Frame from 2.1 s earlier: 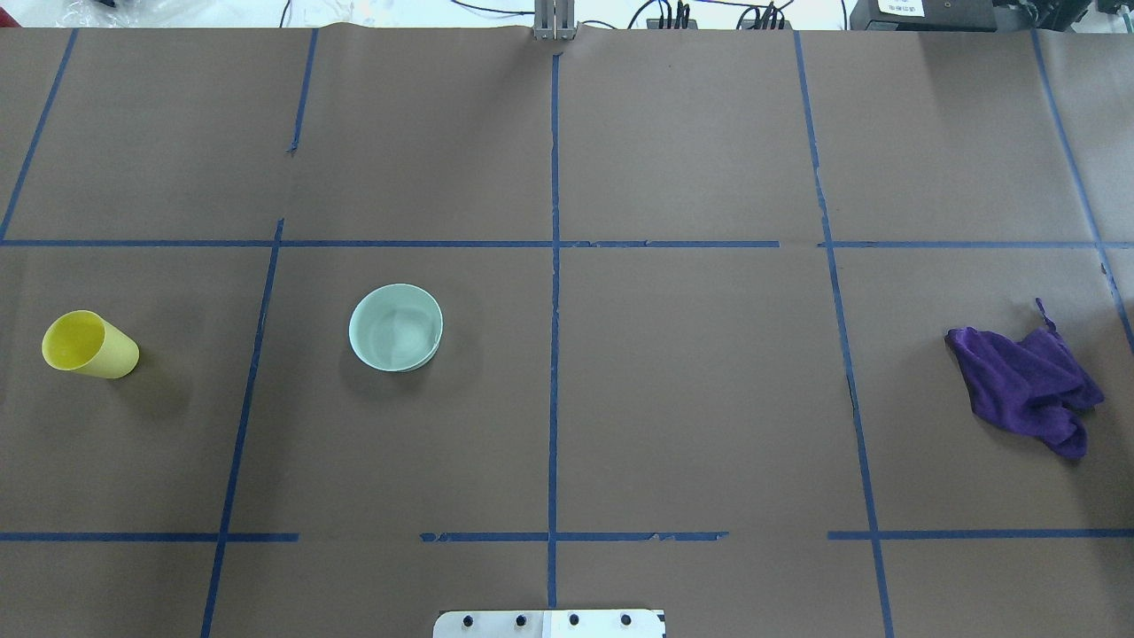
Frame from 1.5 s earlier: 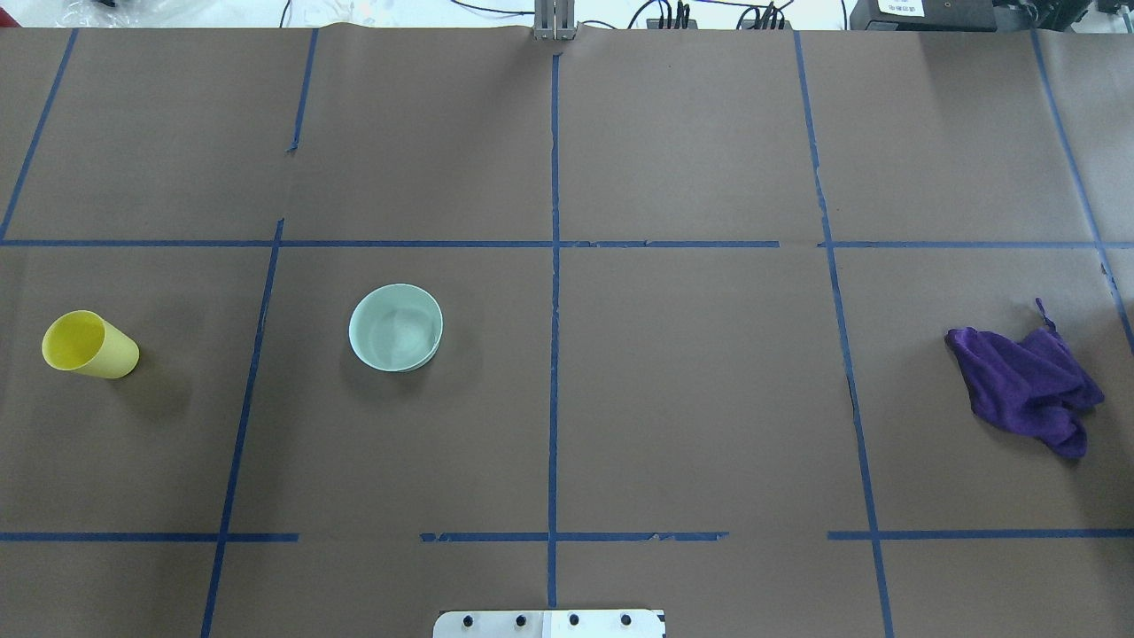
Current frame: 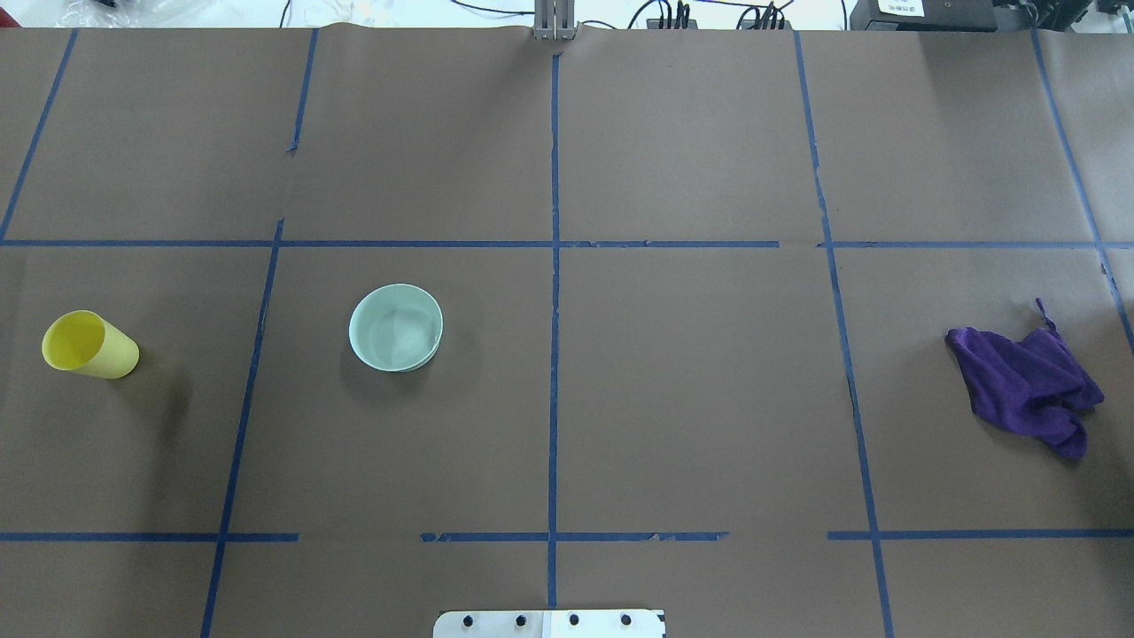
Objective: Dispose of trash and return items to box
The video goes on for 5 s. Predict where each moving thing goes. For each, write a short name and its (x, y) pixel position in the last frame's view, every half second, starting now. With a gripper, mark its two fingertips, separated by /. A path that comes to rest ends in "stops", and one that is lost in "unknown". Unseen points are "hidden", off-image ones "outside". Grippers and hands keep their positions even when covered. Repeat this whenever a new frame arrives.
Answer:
yellow cup: (89, 344) (89, 344) (89, 344) (89, 344) (78, 343) (28, 349) hidden hidden hidden hidden hidden
robot's left gripper: outside outside/(15, 295) (14, 327)/(55, 327) (38, 340)/(63, 341) (49, 340)/(51, 340) outside outside outside outside outside outside

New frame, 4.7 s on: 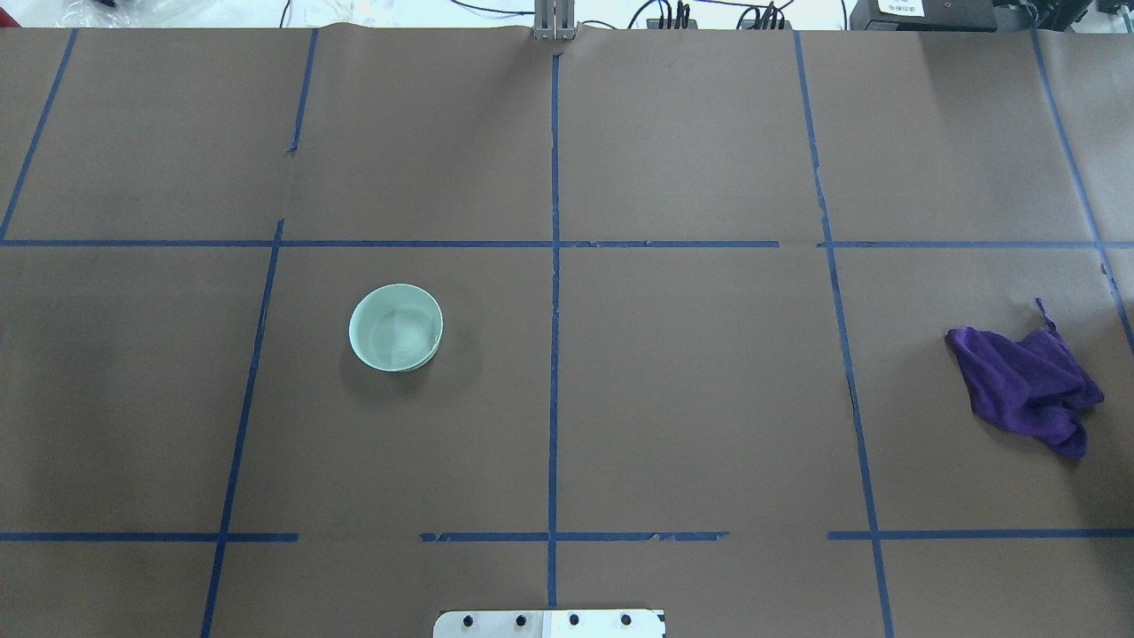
purple cloth: (1026, 383) (1026, 383) (1026, 383) (1026, 383) (1026, 383) (1026, 383) (1022, 381) (1055, 341) (1089, 301) (1122, 260) hidden
robot's right gripper: outside outside outside outside (1122, 289)/outside (1048, 356)/(1104, 331) (1019, 377)/(1067, 353) (1014, 361)/(1024, 355) (1050, 337)/(1055, 335) outside outside

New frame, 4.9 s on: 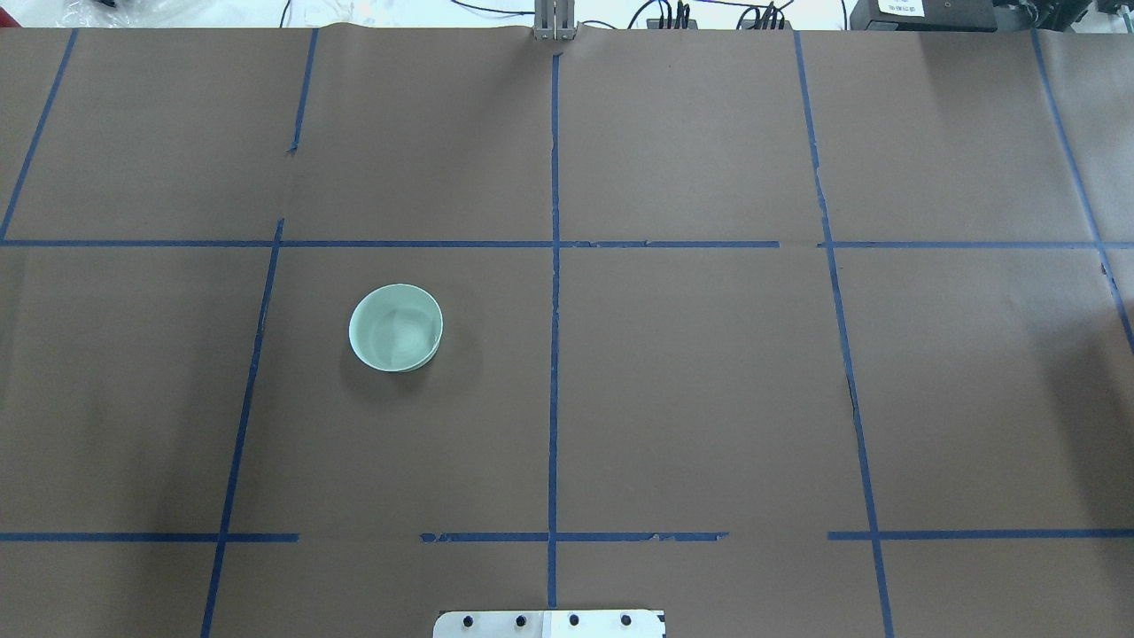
pale green bowl: (395, 328) (395, 328) (395, 328) (395, 328) (395, 328) (395, 328) (395, 328) (395, 328) (386, 327) (327, 309) (236, 266)
robot's left gripper: outside outside outside outside/(8, 220) (148, 276)/(217, 282) (271, 319)/(329, 307) (331, 323)/(363, 311) (335, 334)/(365, 324) (354, 345)/(360, 343) (291, 314)/(293, 313) (79, 234)/(81, 235)

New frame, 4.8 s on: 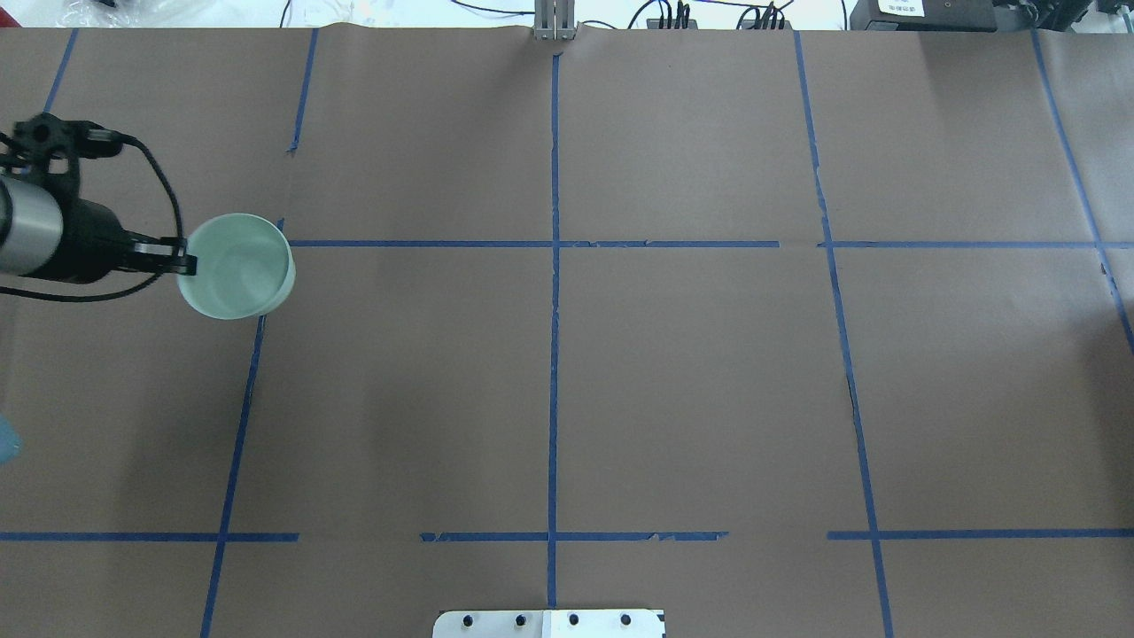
robot's left gripper: (184, 264)/(185, 264) outside outside outside outside outside outside outside outside outside outside

